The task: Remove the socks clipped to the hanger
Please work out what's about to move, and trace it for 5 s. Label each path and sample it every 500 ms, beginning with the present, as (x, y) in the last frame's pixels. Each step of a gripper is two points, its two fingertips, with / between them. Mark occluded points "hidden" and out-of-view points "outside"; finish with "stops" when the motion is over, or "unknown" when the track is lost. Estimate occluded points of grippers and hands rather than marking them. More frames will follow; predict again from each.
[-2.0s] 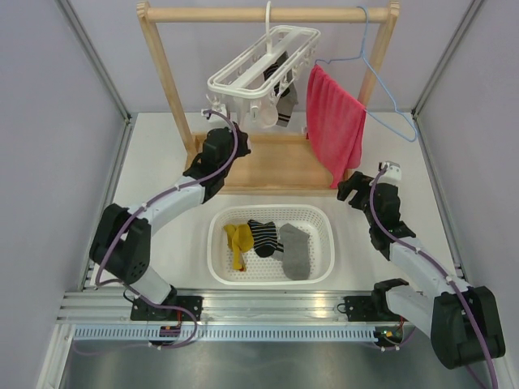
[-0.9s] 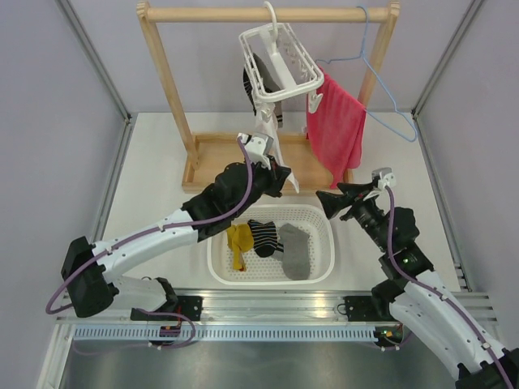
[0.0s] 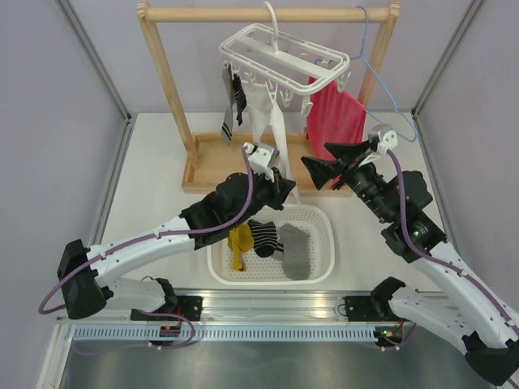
white sock: (283, 155) (280, 154) (277, 154) (276, 154) (276, 153) (276, 152) (277, 161) (278, 185) (270, 197) (255, 211) (261, 243)
black striped sock: (239, 99) (236, 99) (237, 98) (236, 98) (236, 100) (235, 103) (231, 105) (229, 104) (230, 104) (225, 106) (232, 103)
grey sock with striped cuff: (228, 105) (226, 103) (227, 103) (226, 102) (224, 105) (223, 109) (221, 111) (215, 112) (215, 110) (209, 118) (221, 107)
white plastic clip hanger: (284, 61) (282, 61) (282, 60) (282, 59) (282, 59) (282, 58) (281, 57) (278, 57) (275, 56) (274, 57) (278, 57)
robot's left gripper: (295, 182)/(295, 182) (289, 182)/(289, 182) (284, 180)/(284, 180) (281, 180)/(281, 180) (281, 179)/(281, 179) (280, 179)/(280, 179) (280, 179)/(280, 179) (281, 180)/(281, 180) (275, 185)/(275, 185) (258, 204)/(258, 204) (262, 232)/(262, 232)
robot's right gripper: (303, 156)/(325, 143) (270, 112)/(293, 98) (239, 111)/(266, 100) (243, 99)/(274, 93) (251, 101)/(283, 96) (254, 93)/(287, 89) (260, 85)/(283, 83) (273, 79)/(273, 79) (253, 91)/(286, 87) (276, 138)/(308, 133) (297, 182)/(326, 181)

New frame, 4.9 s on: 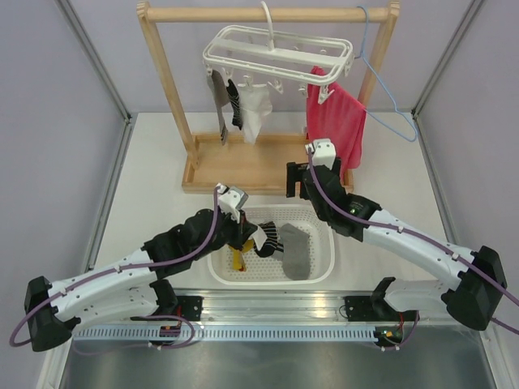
white sock: (255, 237) (278, 259) stops
white sock: (255, 110) (250, 112) (254, 109) (248, 112) (251, 107) (248, 108) (247, 109) (247, 112) (251, 119) (252, 135) (251, 141)
black striped sock: (234, 105) (225, 100) (234, 95) (237, 92) (234, 91) (236, 91) (233, 91) (234, 92) (232, 93) (232, 108) (228, 111)
grey sock with striped cuff: (220, 104) (223, 113) (228, 99) (231, 100) (230, 100) (230, 99) (228, 99) (229, 100) (226, 101) (217, 121) (203, 135)
robot's left gripper: (256, 226)/(256, 226) (279, 252)/(283, 256) (266, 233)/(287, 251) (225, 194)/(247, 198) (237, 142)/(257, 142) (248, 121)/(274, 123) (237, 114)/(262, 113) (251, 119)/(251, 119) (255, 129)/(255, 129) (253, 151)/(253, 151) (253, 160)/(253, 160)
robot's right gripper: (290, 177)/(320, 173) (312, 187)/(340, 190) (314, 188)/(342, 192) (315, 189)/(342, 192) (319, 187)/(346, 191) (311, 184)/(336, 188) (307, 185)/(331, 187) (307, 184)/(331, 186) (300, 182)/(323, 180) (263, 185)/(288, 176) (238, 135)/(270, 125)

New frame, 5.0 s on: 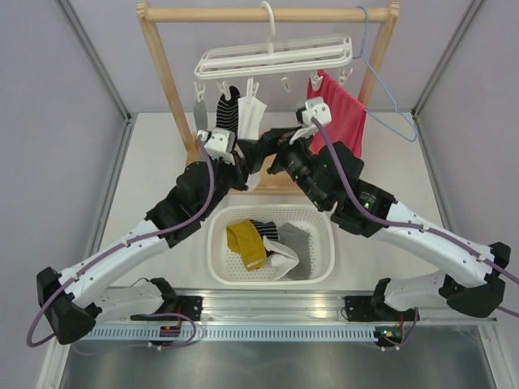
white sock: (251, 141) (251, 144) (252, 145) (253, 146) (253, 146) (254, 161) (250, 177) (237, 202) (234, 237) (233, 254) (233, 253)
black striped sock: (228, 111) (229, 115) (231, 113) (231, 117) (229, 116) (232, 116) (237, 113) (233, 117) (238, 108) (217, 116) (224, 113)
grey sock with striped cuff: (202, 136) (214, 124) (205, 135) (213, 129) (208, 132) (209, 131) (213, 128) (212, 129) (219, 123) (215, 118) (219, 116)
robot's left gripper: (253, 159)/(253, 159) (255, 161)/(255, 161) (256, 162)/(256, 162) (257, 162)/(257, 162) (257, 162)/(257, 162) (256, 165)/(256, 165) (254, 166)/(254, 166) (238, 192)/(238, 192) (236, 228)/(236, 228) (225, 244)/(250, 249) (214, 237)/(240, 238)
robot's right gripper: (240, 139)/(270, 129) (250, 96)/(282, 91) (238, 103)/(267, 95) (235, 95)/(263, 90) (238, 84)/(255, 81) (247, 82)/(250, 81) (242, 97)/(266, 93) (272, 143)/(296, 139) (299, 173)/(322, 173) (307, 186)/(329, 188) (310, 187)/(332, 190)

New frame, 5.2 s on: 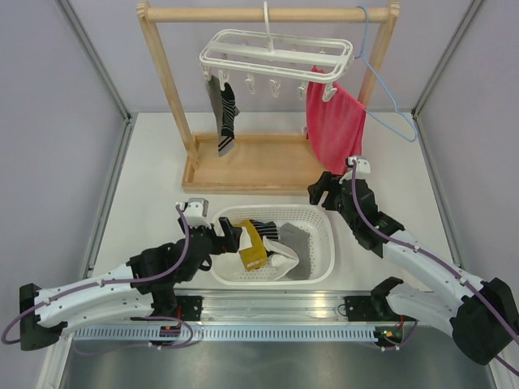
black striped sock: (228, 111) (231, 107) (234, 106) (231, 107) (230, 108) (232, 109) (235, 112) (243, 127) (244, 128) stops
grey sock with striped cuff: (221, 115) (216, 115) (218, 114) (217, 114) (217, 114) (217, 113) (218, 115) (224, 131) (218, 143) (220, 138) (218, 137)
robot's left gripper: (213, 227)/(240, 228) (198, 184)/(227, 182) (223, 137)/(252, 136) (228, 120)/(257, 119) (229, 118)/(243, 117) (236, 119)/(236, 119) (243, 125)/(243, 125) (251, 144)/(251, 144) (254, 146)/(254, 146) (254, 146)/(254, 146) (225, 142)/(252, 145)
robot's right gripper: (310, 187)/(332, 190) (311, 187)/(333, 190) (318, 187)/(339, 190) (315, 184)/(334, 187) (316, 182)/(335, 185) (313, 185)/(332, 187) (282, 190)/(299, 183) (260, 164)/(279, 153) (241, 165)/(260, 154) (254, 152)/(254, 152) (256, 153)/(256, 153)

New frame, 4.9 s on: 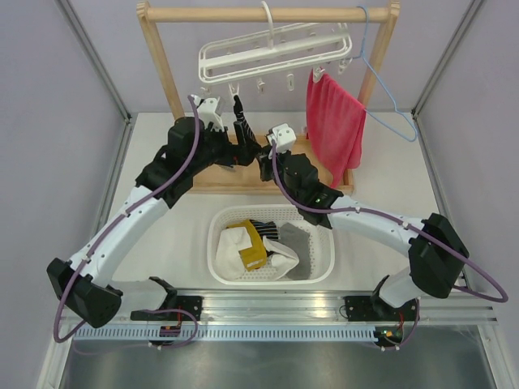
black striped sock: (247, 129) (248, 130) (249, 131) (254, 132) (255, 133) (252, 135) (250, 137) stops
grey sock with striped cuff: (217, 136) (219, 140) (224, 139) (226, 140) (228, 137) (226, 137) (224, 139) (222, 140) (226, 134) (223, 138) (223, 138)
robot's left gripper: (233, 144)/(259, 146) (211, 123)/(241, 123) (222, 98)/(255, 99) (226, 96)/(259, 97) (233, 93)/(263, 94) (230, 89)/(245, 89) (235, 89)/(240, 89) (220, 90)/(254, 92) (221, 84)/(256, 84) (220, 82)/(253, 82) (226, 86)/(253, 86)
robot's right gripper: (257, 152)/(257, 152) (256, 156)/(256, 156) (257, 157)/(257, 157) (257, 159)/(257, 159) (257, 161)/(257, 161) (254, 163)/(254, 163) (251, 165)/(251, 165) (252, 167)/(252, 167) stops

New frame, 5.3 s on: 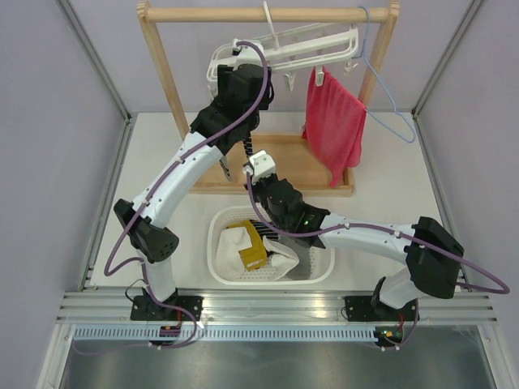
black striped sock: (248, 141) (253, 171) (256, 191) (255, 196) (286, 205) (303, 240) (290, 245) stops
grey sock with striped cuff: (223, 139) (225, 134) (224, 134) (219, 138) (217, 146) (217, 129) (211, 135) (216, 126) (212, 132) stops
white plastic clip hanger: (282, 52) (282, 52) (280, 52) (277, 53) stops
robot's left gripper: (229, 89)/(255, 89) (234, 87)/(242, 87) (231, 85)/(241, 85) (217, 110)/(250, 111) (203, 140)/(236, 145) (186, 147)/(217, 151) (180, 146)/(210, 146) (178, 147)/(206, 144) (197, 135)/(222, 133) (202, 131)/(226, 130) (215, 132)/(218, 132)
robot's right gripper: (250, 170)/(250, 170) (251, 171)/(251, 171) (250, 175)/(250, 175) (262, 178)/(262, 178) (288, 195)/(288, 195) (308, 234)/(308, 234) (294, 243)/(319, 232) (292, 232)/(318, 223) (272, 195)/(297, 187) (276, 188)/(300, 181) (275, 187)/(299, 180)

